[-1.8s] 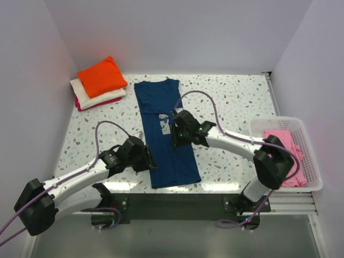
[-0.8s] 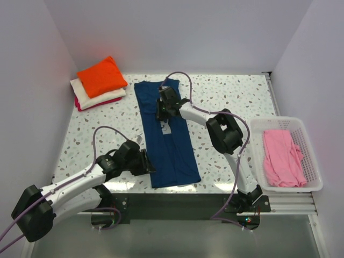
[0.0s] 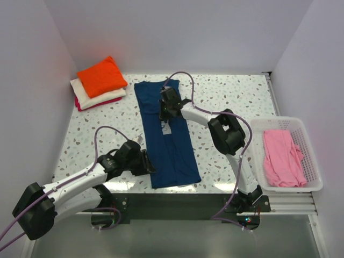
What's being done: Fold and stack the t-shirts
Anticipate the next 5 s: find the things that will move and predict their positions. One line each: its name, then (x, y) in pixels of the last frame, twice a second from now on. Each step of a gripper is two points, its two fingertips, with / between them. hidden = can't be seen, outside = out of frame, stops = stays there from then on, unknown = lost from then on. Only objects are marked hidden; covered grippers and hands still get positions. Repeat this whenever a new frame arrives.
robot's left gripper: (150, 172)/(155, 170) (150, 173)/(155, 172) (149, 171)/(154, 170) (149, 169)/(154, 168) (149, 169)/(154, 167) (148, 169)/(154, 168) (147, 172)/(152, 171) (146, 175)/(154, 173) (152, 185)/(160, 184) (155, 188)/(160, 187) (158, 189)/(158, 189)
robot's right gripper: (160, 118)/(160, 118) (163, 117)/(163, 117) (166, 121)/(171, 121) (170, 157)/(174, 156) (171, 164)/(176, 162) (170, 171)/(174, 169) (172, 171)/(172, 171) (176, 177)/(178, 176) (191, 162)/(198, 161) (203, 178)/(210, 178) (196, 182)/(202, 182)

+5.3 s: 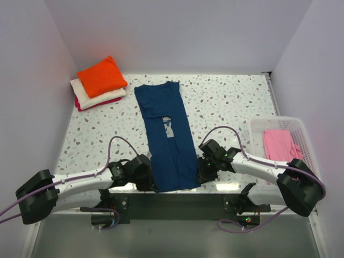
navy blue t-shirt: (168, 137) (167, 138) (166, 129) (165, 125) (165, 121) stops
robot's left gripper: (157, 189)/(157, 189) (154, 194)/(154, 194) (155, 168)/(155, 168) (155, 146)/(155, 146) (153, 132)/(153, 132) (151, 128)/(151, 128) (143, 121)/(150, 119) (158, 133)/(158, 132) (161, 125)/(161, 125) (148, 115)/(150, 115) (153, 119)/(153, 119)
robot's right gripper: (196, 183)/(199, 183) (196, 188)/(196, 188) (191, 160)/(191, 160) (183, 136)/(183, 136) (182, 121)/(182, 121) (182, 120)/(182, 120) (182, 114)/(189, 115) (175, 125)/(179, 125) (169, 120)/(172, 120) (180, 116)/(184, 116) (181, 116)/(184, 116)

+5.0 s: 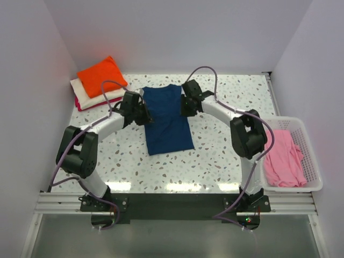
navy blue t-shirt: (165, 119) (165, 119) (164, 118) (167, 119) (167, 120) (167, 125) (165, 140) stops
robot's left gripper: (153, 121)/(154, 121) (151, 126)/(151, 126) (148, 126)/(148, 126) (153, 119)/(155, 119) (166, 119)/(168, 119) (166, 124)/(167, 124) (163, 141)/(164, 140) (155, 129)/(161, 127) (140, 152)/(147, 149) (137, 176)/(144, 172) (141, 181)/(146, 177)
robot's right gripper: (180, 115)/(184, 116) (175, 123)/(179, 123) (182, 128)/(185, 128) (183, 126)/(188, 126) (177, 118)/(181, 118) (179, 122)/(183, 123) (184, 142)/(188, 142) (185, 131)/(190, 132) (194, 155)/(200, 156) (192, 169)/(198, 170) (188, 172)/(194, 173)

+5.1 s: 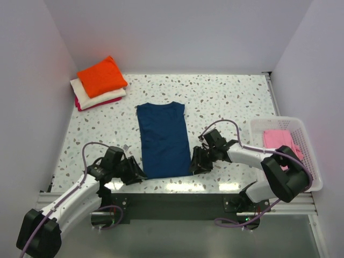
navy blue t-shirt: (165, 140) (165, 140) (164, 141) (167, 145) (168, 139) (167, 133) (167, 126) (167, 125) (167, 125) (169, 126) (173, 129)
robot's left gripper: (141, 180)/(147, 177) (145, 179)/(149, 177) (149, 179)/(149, 179) (151, 183)/(151, 183) (155, 165)/(155, 165) (152, 132)/(152, 132) (146, 112)/(148, 110) (140, 104)/(143, 101) (149, 111)/(149, 111) (144, 111)/(144, 111) (142, 108)/(143, 107)
robot's right gripper: (188, 172)/(194, 173) (188, 172)/(192, 173) (191, 173)/(191, 173) (196, 176)/(196, 176) (198, 162)/(198, 162) (187, 123)/(187, 123) (178, 101)/(184, 103) (183, 98)/(190, 99) (177, 112)/(184, 112) (184, 116)/(184, 116) (192, 124)/(194, 124)

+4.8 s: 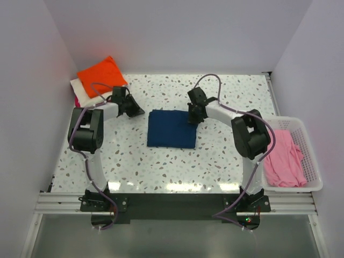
navy blue t-shirt: (173, 129) (174, 130) (174, 130) (174, 130) (174, 130) (174, 130) (175, 128) (175, 128) (175, 128) (162, 120) (146, 102)
robot's left gripper: (144, 112)/(144, 112) (155, 105)/(156, 105) (178, 129)/(178, 129) (177, 128)/(179, 127) (151, 116)/(160, 113) (149, 130)/(159, 127) (145, 125)/(156, 123) (149, 122)/(160, 120) (164, 123)/(164, 123) (149, 114)/(149, 114) (133, 89)/(134, 89)
robot's right gripper: (191, 123)/(191, 123) (195, 117)/(198, 118) (189, 116)/(191, 116) (194, 115)/(197, 116) (190, 126)/(192, 127) (195, 131)/(195, 131) (196, 128)/(196, 128) (195, 127)/(195, 127) (194, 127)/(195, 127) (190, 121)/(196, 122) (185, 132)/(192, 132)

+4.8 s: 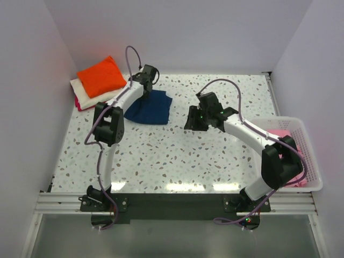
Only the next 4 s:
navy blue t-shirt: (149, 108) (140, 90) (123, 74) (118, 71) (113, 71) (109, 74) (106, 76) stops
robot's left gripper: (138, 97)/(138, 97) (129, 73)/(129, 73) (113, 58)/(113, 58) (107, 58)/(107, 58) (99, 59)/(99, 59) (93, 66)/(93, 66) (89, 69)/(89, 69) (75, 72)/(88, 67) (95, 77)/(109, 71)

